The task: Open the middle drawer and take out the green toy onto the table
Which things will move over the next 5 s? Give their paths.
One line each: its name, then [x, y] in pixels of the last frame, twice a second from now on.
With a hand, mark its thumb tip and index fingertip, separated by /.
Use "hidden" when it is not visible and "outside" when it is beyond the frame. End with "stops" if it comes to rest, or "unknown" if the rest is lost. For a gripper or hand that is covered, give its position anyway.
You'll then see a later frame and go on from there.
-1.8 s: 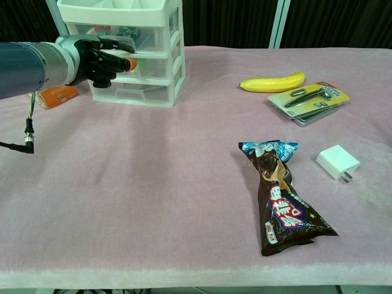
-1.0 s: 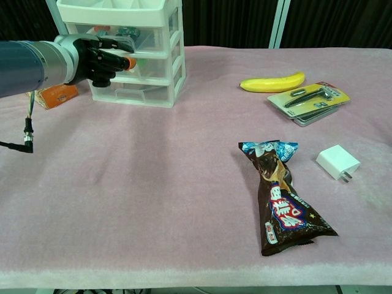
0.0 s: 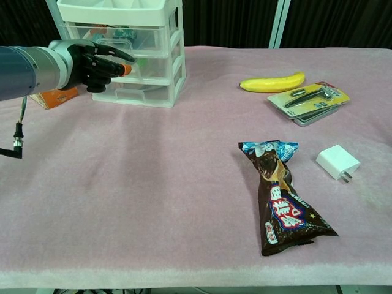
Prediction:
clear plastic drawer: [121, 37] [121, 37] [121, 37] [121, 37] [121, 37] [118, 44] [115, 46] [108, 50] [102, 54] [98, 57] [98, 58]
green toy tank: [125, 35] [123, 36] [123, 36] [123, 36] [123, 36] [117, 40] [114, 43] [109, 48] [103, 53] [100, 56] [100, 58]
small red cap: [99, 29] [97, 30] [97, 30] [97, 30] [97, 30] [91, 33] [86, 36] [80, 41] [75, 45] [71, 48] [72, 49]
teal binder clip: [98, 37] [97, 38] [97, 38] [97, 38] [97, 38] [91, 43] [83, 46] [77, 51] [72, 56] [69, 60] [69, 61]
robot hand: [130, 69]/[134, 60] [121, 69]/[126, 59] [100, 43]/[111, 19] [94, 37]/[107, 10] [93, 48]/[104, 23] [92, 56]/[99, 43] [90, 54]/[95, 48] [81, 57]/[87, 53] [71, 60]/[77, 58] [64, 63]/[72, 62] [63, 62]/[74, 48]

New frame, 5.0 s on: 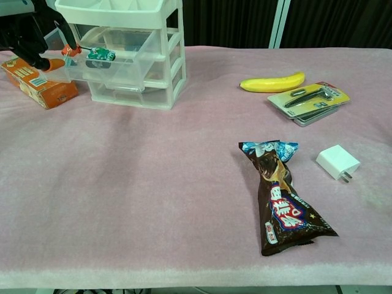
green toy tank: [100, 58] [100, 58] [100, 58] [100, 58] [100, 59] [101, 59] [102, 58] [101, 53] [95, 31] [65, 21] [45, 75]
robot hand: [63, 62]/[74, 48] [60, 38]/[70, 14] [66, 39]/[76, 13] [76, 53]/[85, 29] [85, 64]/[96, 42] [90, 69]/[101, 49] [93, 67]/[102, 50] [93, 61]/[102, 45] [87, 39]/[96, 22] [54, 30]/[68, 11] [32, 84]/[51, 65]

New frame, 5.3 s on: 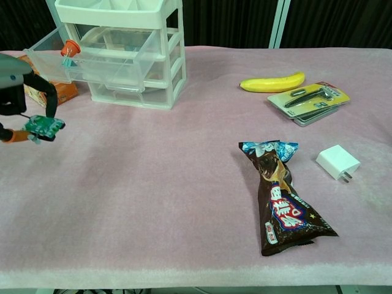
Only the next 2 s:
green toy tank: [44, 128] [62, 158] [65, 169] stops
robot hand: [31, 135]/[50, 117] [53, 166]/[68, 148] [53, 177]/[74, 147] [45, 166]/[81, 110] outside

